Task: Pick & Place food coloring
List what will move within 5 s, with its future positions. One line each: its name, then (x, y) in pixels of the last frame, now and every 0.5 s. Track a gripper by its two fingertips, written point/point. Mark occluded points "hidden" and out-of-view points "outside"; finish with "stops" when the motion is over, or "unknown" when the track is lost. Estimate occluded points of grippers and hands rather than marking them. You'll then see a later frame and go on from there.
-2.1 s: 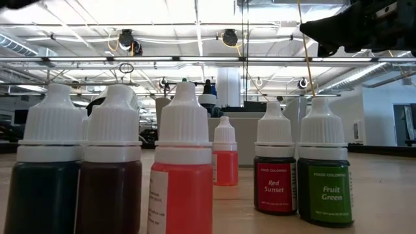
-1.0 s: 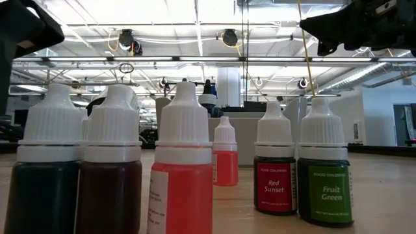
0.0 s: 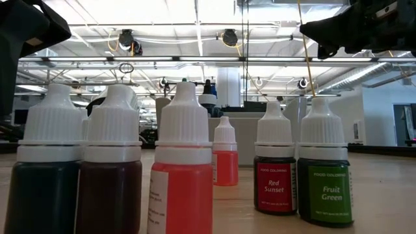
robot's left gripper: (7, 131)/outside (4, 132)/outside (2, 159)/outside outside outside outside outside (258, 28)/(260, 23) (259, 105)/(260, 104) (268, 125)/(269, 126) (270, 125)/(270, 126)

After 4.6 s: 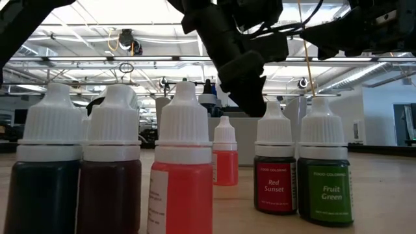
robot's left gripper: (270, 126)/(270, 127) (273, 124)/(274, 125) (269, 141)/(269, 142) (270, 143)/(271, 146) (272, 79)/(275, 72) (165, 33)/outside (133, 92)/(64, 81) (103, 152)/(42, 162) (99, 152)/(48, 157) (103, 152)/(57, 156) (61, 154)/(40, 153)

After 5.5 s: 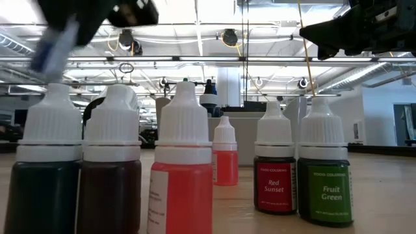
blue food coloring bottle: (55, 49) (140, 53) (225, 57) (250, 77) (257, 106) hidden hidden hidden hidden hidden hidden
robot's left gripper: (81, 56)/(65, 45) (190, 10)/outside (233, 56)/(232, 52) (270, 61)/(270, 59) (262, 104)/(262, 104) (259, 128)/(258, 129) (260, 129)/(260, 130) (263, 134)/(263, 135) (263, 138)/(263, 140) (262, 135)/(263, 137) (263, 74)/(263, 72)

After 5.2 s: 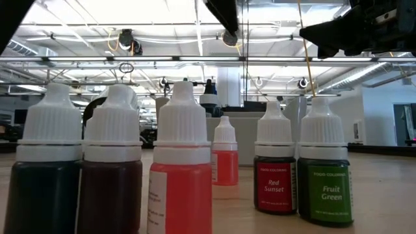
purple food coloring bottle: (99, 156) (99, 156) (99, 156) (99, 156) (99, 156) (99, 156) (99, 156) (94, 155) (78, 152) (21, 173) (4, 179)
robot's left gripper: (237, 33)/(231, 19) outside (177, 56)/(140, 34) (143, 150)/(90, 151) (141, 152)/(86, 150) (142, 147)/(79, 140) (141, 148)/(79, 141) (131, 148)/(83, 142) (120, 141)/(95, 138) (141, 60)/(136, 57) (36, 107)/outside

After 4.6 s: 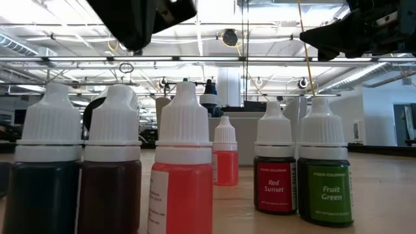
purple food coloring bottle: (8, 179) (3, 179) (1, 179) (2, 174) (2, 166) (61, 78) (147, 20) (196, 18) (207, 18) (214, 19) (219, 16)
robot's left gripper: (144, 60)/(136, 54) (7, 118)/outside outside outside outside (34, 100)/(21, 100) (149, 23)/(145, 22) (182, 39)/(180, 39) (196, 34)/(194, 33) (205, 35)/(204, 34) (210, 33)/(208, 31)
robot's right gripper: (298, 36)/(298, 36) (298, 37)/(298, 37) (298, 37)/(298, 37) (298, 37)/(298, 37) (298, 37)/(298, 37) (299, 36)/(299, 36) (298, 11)/(293, 14) (267, 11)/(259, 0) (232, 17)/outside (224, 16)/outside (221, 21)/(222, 6)

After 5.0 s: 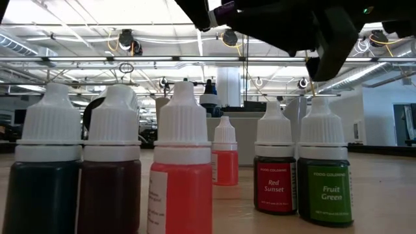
robot's left gripper: (210, 33)/(208, 31) (210, 33)/(209, 32) (210, 33)/(209, 32) (212, 30)/(202, 24) (203, 12)/(190, 18) outside outside outside outside outside outside
robot's right gripper: (221, 21)/(222, 6) (219, 16)/(219, 8) (219, 13)/(219, 10) (219, 13)/(219, 10) outside outside outside outside stops

